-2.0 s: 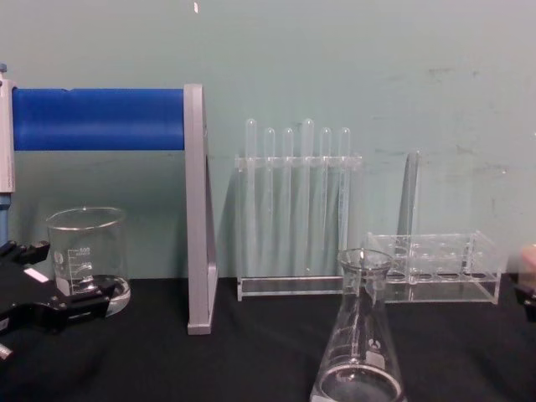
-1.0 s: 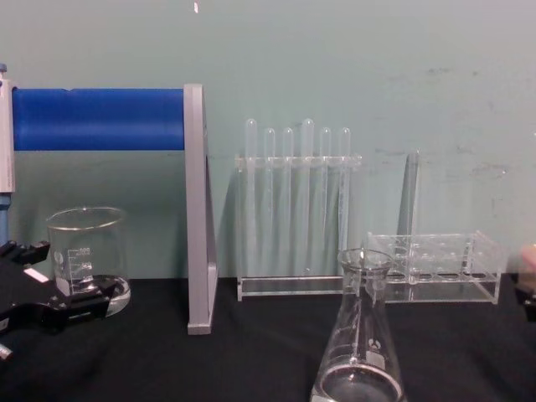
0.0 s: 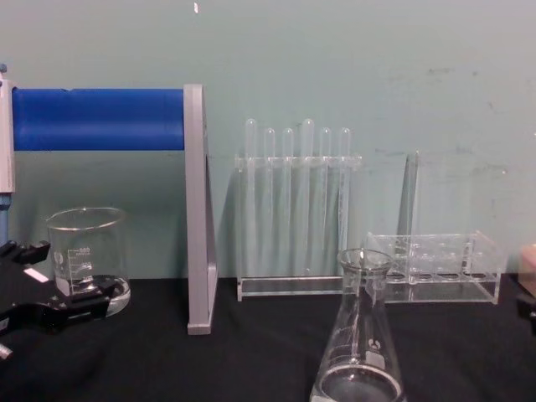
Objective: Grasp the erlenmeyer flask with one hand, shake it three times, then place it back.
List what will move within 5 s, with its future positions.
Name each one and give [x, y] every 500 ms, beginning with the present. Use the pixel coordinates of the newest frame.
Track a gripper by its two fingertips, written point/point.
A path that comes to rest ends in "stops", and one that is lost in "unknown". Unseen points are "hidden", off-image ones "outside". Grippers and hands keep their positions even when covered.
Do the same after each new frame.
glass erlenmeyer flask: [360, 347] [360, 347] [360, 347] [360, 347] [360, 347] [360, 347] [360, 347] [360, 347] [362, 346] [358, 332] [351, 310]
robot's right gripper: [524, 300]/outside [476, 311]/outside [416, 318]/[475, 281] [375, 314]/[433, 281] [346, 311]/[404, 279] [333, 295]/[392, 268] [323, 292]/[383, 265] [321, 292]/[381, 264] [328, 288]/[373, 267] [338, 284]/[365, 271] [328, 250]/[356, 239]

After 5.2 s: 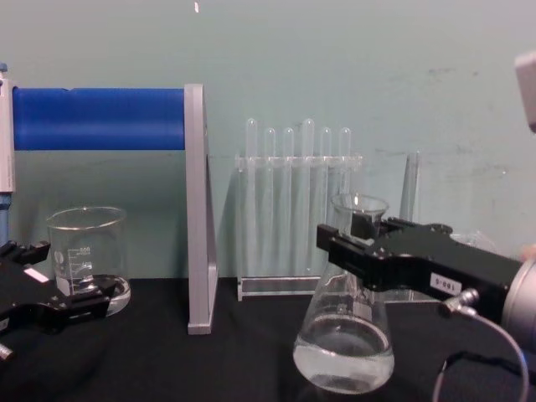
glass erlenmeyer flask: [348, 301] [352, 293] [352, 290] [351, 289] [320, 291] [257, 305] [251, 301] [330, 269] [410, 248] [413, 252] [337, 274]
robot's right gripper: [324, 229]/[353, 219] [328, 221]/[357, 211] [329, 218]/[358, 209] [328, 217]/[357, 208] [306, 217]/[336, 207] [224, 226]/[257, 212] [201, 230]/[236, 215] [305, 194]/[336, 185] [401, 182]/[432, 174] [406, 184]/[436, 176] [310, 202]/[341, 192]

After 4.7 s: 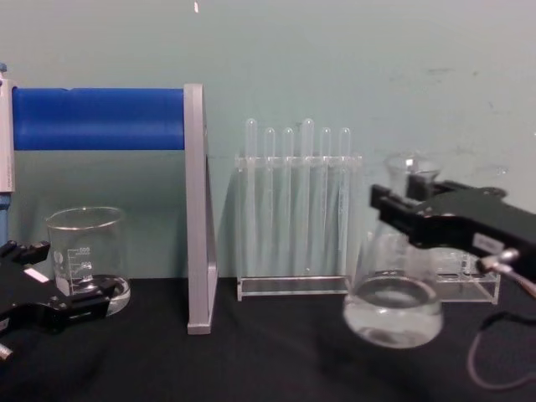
glass erlenmeyer flask: [399, 256] [296, 286] [280, 287] [313, 272] [378, 249] [388, 249] [376, 255] [295, 285] [265, 298] [311, 281] [392, 250]
robot's right gripper: [377, 191]/[408, 182] [268, 211]/[300, 199] [215, 223]/[249, 209] [289, 196]/[320, 186] [391, 174]/[422, 167] [425, 171]/[456, 165] [356, 186]/[387, 178] [260, 210]/[292, 199] [220, 226]/[253, 212] [275, 205]/[307, 194] [372, 182]/[402, 174]

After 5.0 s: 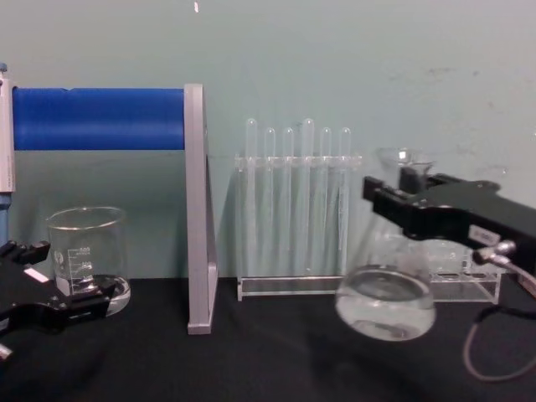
glass erlenmeyer flask: [392, 250] [435, 241] [403, 250] [356, 267] [338, 275] [336, 284] [335, 304] [334, 328] [333, 344] [332, 353] [332, 356]
robot's right gripper: [372, 182]/[402, 174] [417, 174]/[448, 168] [391, 179]/[421, 172] [329, 198]/[359, 188] [311, 202]/[341, 192] [311, 206]/[341, 196] [310, 232]/[339, 221] [307, 258]/[336, 246] [306, 279]/[335, 267] [305, 288]/[334, 275] [305, 292]/[334, 279]

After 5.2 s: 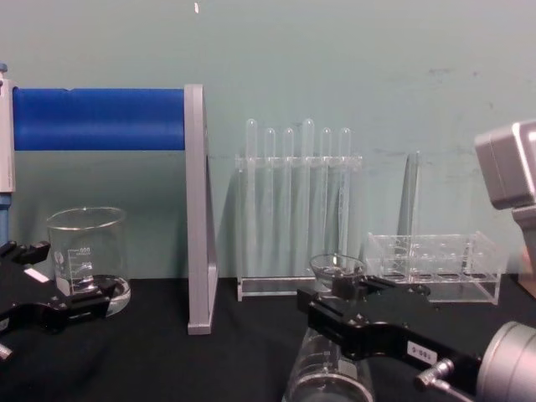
robot's right gripper: [305, 292]/[334, 279] [292, 298]/[345, 274] [287, 300]/[351, 273] [290, 307]/[354, 279] [323, 323]/[386, 290] [411, 313]/[472, 286] [457, 274]/[523, 255] [444, 284]/[510, 259] [438, 294]/[502, 262] stops

